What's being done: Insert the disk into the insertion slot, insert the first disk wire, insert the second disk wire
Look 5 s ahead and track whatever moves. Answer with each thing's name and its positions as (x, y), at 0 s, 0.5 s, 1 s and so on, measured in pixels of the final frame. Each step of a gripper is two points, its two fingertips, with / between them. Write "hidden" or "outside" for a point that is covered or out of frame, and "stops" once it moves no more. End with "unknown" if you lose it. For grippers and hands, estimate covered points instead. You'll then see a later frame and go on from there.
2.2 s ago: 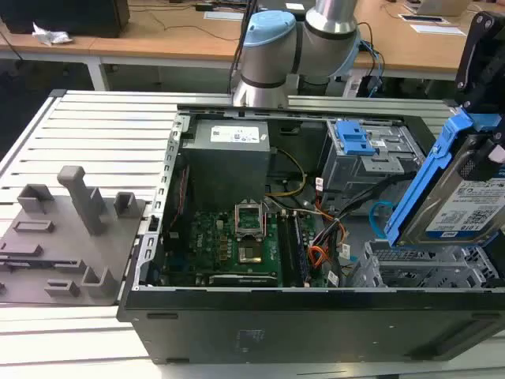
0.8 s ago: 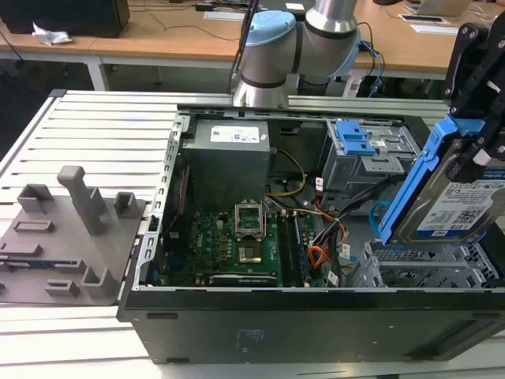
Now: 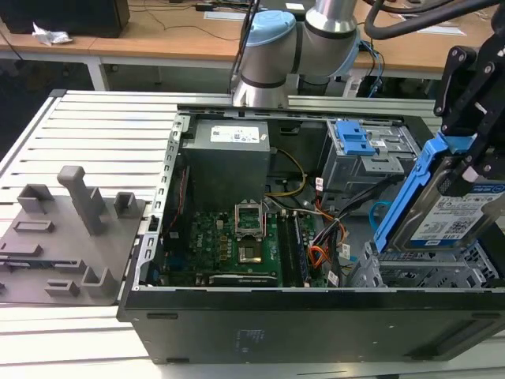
hard disk in blue caddy: (447, 198) (443, 204) (439, 209) (435, 214) (430, 220) (426, 224) (424, 227) (414, 251) (409, 265) stops
gripper: (436, 168)/(450, 189) (432, 176)/(445, 196) (428, 182)/(440, 202) (424, 188)/(436, 208) (420, 194)/(431, 214) (416, 199)/(427, 219) (413, 203)/(424, 223) (413, 204)/(424, 224) (412, 201)/(426, 227) (415, 209)/(421, 219) (418, 214)/(418, 214)

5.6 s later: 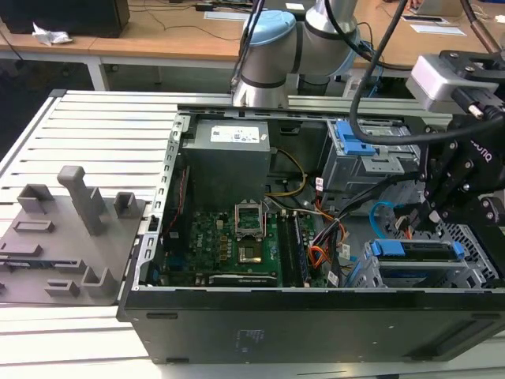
gripper: (420, 222)/(421, 222) (425, 227)/(426, 227) (424, 232)/(425, 232) (425, 233)/(425, 233) (425, 233)/(425, 233) (423, 228)/(428, 238) (416, 215)/(424, 229) (411, 203)/(418, 216) (412, 198)/(419, 210) (407, 195)/(414, 207) (407, 196)/(413, 208)

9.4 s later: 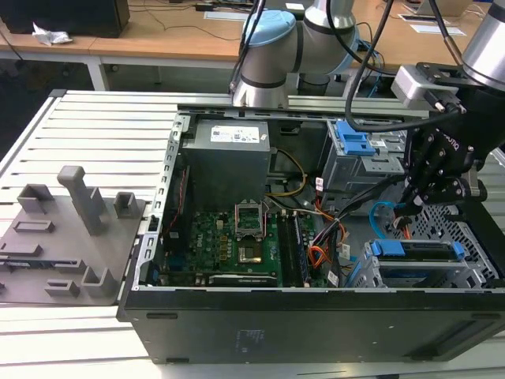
red and orange disk power cable: (405, 224) (406, 228) (408, 231) (410, 232) (412, 232) (414, 233) stops
gripper: (407, 204)/(409, 209) (411, 213)/(414, 217) (421, 229)/(424, 234) (434, 233)/(436, 238) (432, 233)/(435, 238) (430, 233)/(433, 238) (429, 235)/(432, 240) (428, 237)/(431, 242) (430, 238)/(433, 242) (429, 235)/(435, 245) (435, 228)/(441, 238)

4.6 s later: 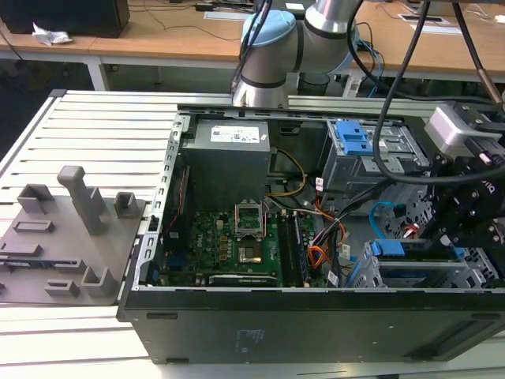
gripper: (429, 235)/(435, 245) (438, 225)/(444, 235) (451, 216)/(451, 217) (455, 212)/(455, 212) (448, 212)/(448, 212) (435, 212)/(435, 213) (427, 213)/(427, 213) (424, 213)/(424, 213) stops

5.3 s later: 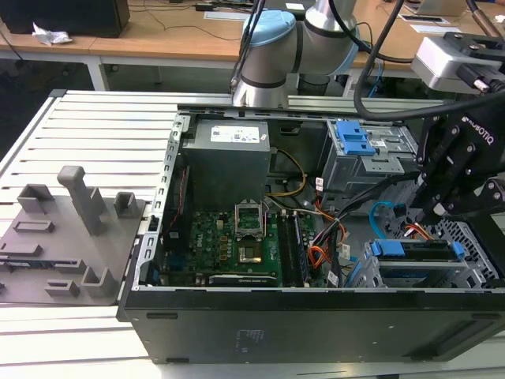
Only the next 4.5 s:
blue SATA data cable: (381, 215) (381, 215) (381, 215) (381, 215) (381, 215) (381, 215) (382, 216) (386, 218) (389, 220) (391, 222)
gripper: (419, 205)/(427, 219) (411, 199)/(420, 213) (406, 196)/(414, 209) (399, 197)/(407, 209) (396, 202)/(405, 214) (398, 204)/(403, 212) (399, 207)/(402, 210) (406, 221)/(409, 225) (406, 227)/(408, 231) (416, 228)/(419, 232)

